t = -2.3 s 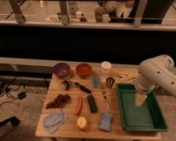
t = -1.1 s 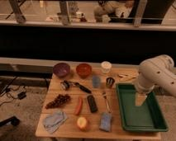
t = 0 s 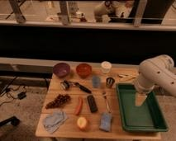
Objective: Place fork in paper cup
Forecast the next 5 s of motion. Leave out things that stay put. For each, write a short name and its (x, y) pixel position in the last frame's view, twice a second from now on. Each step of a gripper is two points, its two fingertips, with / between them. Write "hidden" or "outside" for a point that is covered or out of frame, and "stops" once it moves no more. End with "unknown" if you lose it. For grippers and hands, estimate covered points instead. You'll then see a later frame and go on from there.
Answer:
robot's right gripper: (138, 104)/(133, 84) (138, 104)/(133, 84) (138, 104)/(133, 84) (136, 105)/(130, 85) (130, 107)/(122, 87) (123, 108)/(114, 89) (118, 108)/(110, 89) (114, 106)/(103, 89) (112, 105)/(100, 90) (111, 106)/(97, 92) (110, 106)/(96, 93)

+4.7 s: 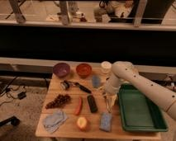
robot's right gripper: (110, 106)/(97, 93) (109, 106)/(95, 93) (109, 103)/(96, 92) (110, 103)/(98, 91) (111, 104)/(99, 92) (112, 106)/(99, 94) (113, 106)/(100, 94) (113, 108)/(100, 95) (112, 109)/(100, 97) (111, 109)/(99, 96) (111, 106)/(99, 93)

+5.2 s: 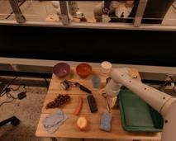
robot's right gripper: (111, 106)/(100, 93) (111, 106)/(100, 93) (109, 106)/(100, 96) (109, 105)/(100, 96) (109, 105)/(101, 96) (108, 104)/(102, 97) (108, 104)/(102, 97) (107, 104)/(101, 99) (104, 102)/(103, 101) (104, 101)/(103, 100) (103, 100)/(102, 99)

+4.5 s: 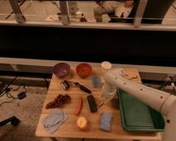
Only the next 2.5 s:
metal fork: (105, 102) (105, 100) (104, 98) (104, 95) (104, 92) (101, 91)
robot's right gripper: (104, 101)/(103, 100) (103, 100)/(102, 99) (103, 98)/(102, 98) (104, 95)/(103, 94) (103, 93)/(102, 92) (99, 92)/(98, 91)

